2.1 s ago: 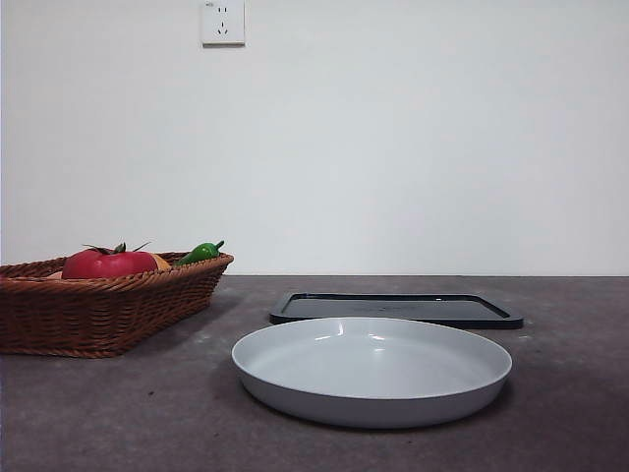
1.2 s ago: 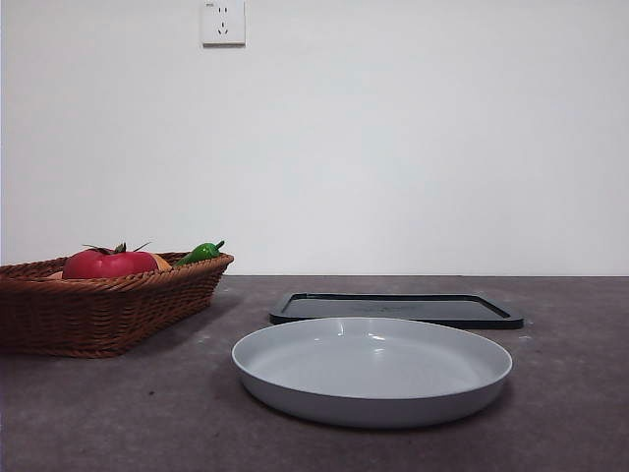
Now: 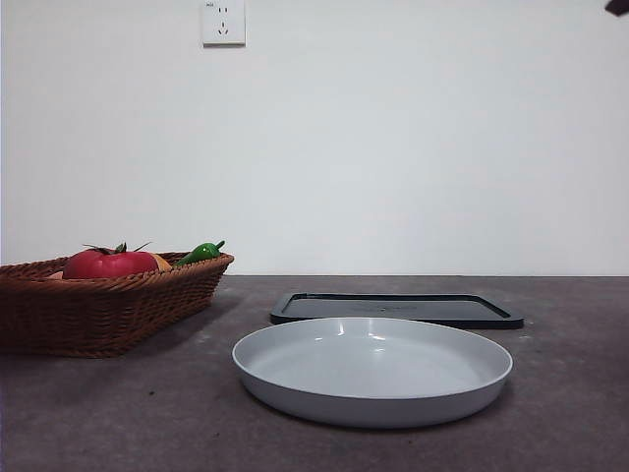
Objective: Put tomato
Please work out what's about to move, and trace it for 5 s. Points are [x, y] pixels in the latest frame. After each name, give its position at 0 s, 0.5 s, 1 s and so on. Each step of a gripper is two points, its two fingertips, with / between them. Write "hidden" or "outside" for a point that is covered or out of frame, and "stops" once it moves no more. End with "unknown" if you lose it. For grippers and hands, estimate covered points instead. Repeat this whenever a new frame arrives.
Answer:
red tomato: [110, 286] [110, 286] [110, 286] [110, 286] [110, 286] [110, 286] [110, 286] [111, 286] [130, 229] [204, 156] [303, 198]
left gripper: outside outside [79, 81]/[13, 119] [125, 171]/[64, 188] [146, 225]/[90, 233] [152, 261]/[96, 263] [155, 269]/[98, 270] [151, 269]/[106, 269] [168, 207]/[121, 213] [240, 130]/[194, 146] [342, 168]/[294, 186]
right gripper: [609, 11]/[627, 59] [612, 22]/[627, 69] stops

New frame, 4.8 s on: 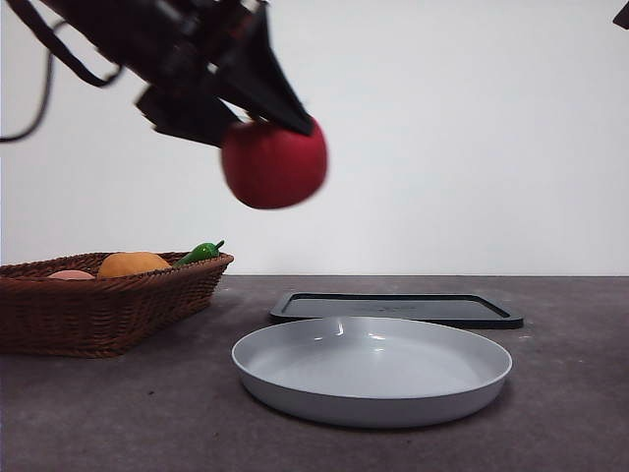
red tomato: [274, 162] [342, 254] [362, 323] [379, 325] [371, 324] [373, 324] [377, 324] [378, 324] [381, 326] [385, 326] [374, 213]
left gripper: [311, 133]/[265, 154] [383, 225]/[333, 237] [405, 299]/[351, 301] [410, 229]/[340, 246] [258, 66]/[197, 110] [116, 67]/[36, 105] [84, 67]/[0, 103] stops
right gripper: [615, 24]/[627, 71] [615, 24]/[627, 71] [615, 24]/[627, 71] [615, 24]/[627, 71] [617, 26]/[627, 73] [598, 60]/[627, 111] [464, 66]/[516, 130] [353, 194]/[420, 225] [329, 287]/[412, 292] [330, 332]/[411, 323] [331, 218]/[398, 214]

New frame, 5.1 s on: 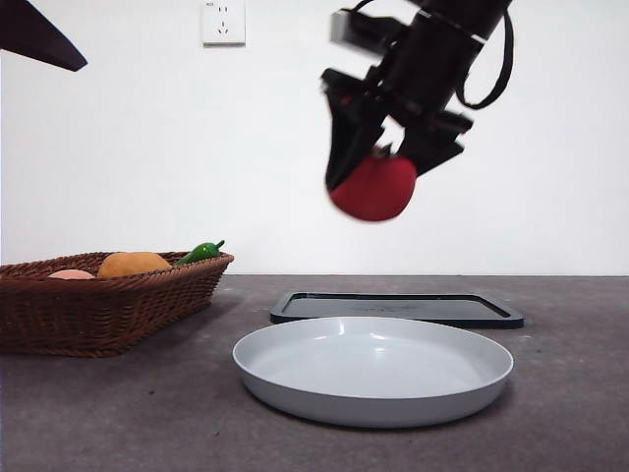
red tomato: [371, 184] [382, 255] [383, 282] stops
left gripper: [84, 67]/[0, 103] [82, 68]/[0, 104] [82, 68]/[0, 104] [82, 68]/[0, 104] [82, 68]/[0, 104] [82, 68]/[0, 104] [83, 64]/[0, 100] [91, 42]/[0, 76] [99, 20]/[0, 50] [94, 24]/[0, 53] outside
right gripper: [330, 188]/[395, 185] [351, 259]/[404, 253] [351, 286]/[408, 280] [360, 235]/[425, 238] [404, 106]/[475, 126] [504, 33]/[561, 75] [608, 40]/[627, 89] [606, 13]/[627, 61] outside outside outside

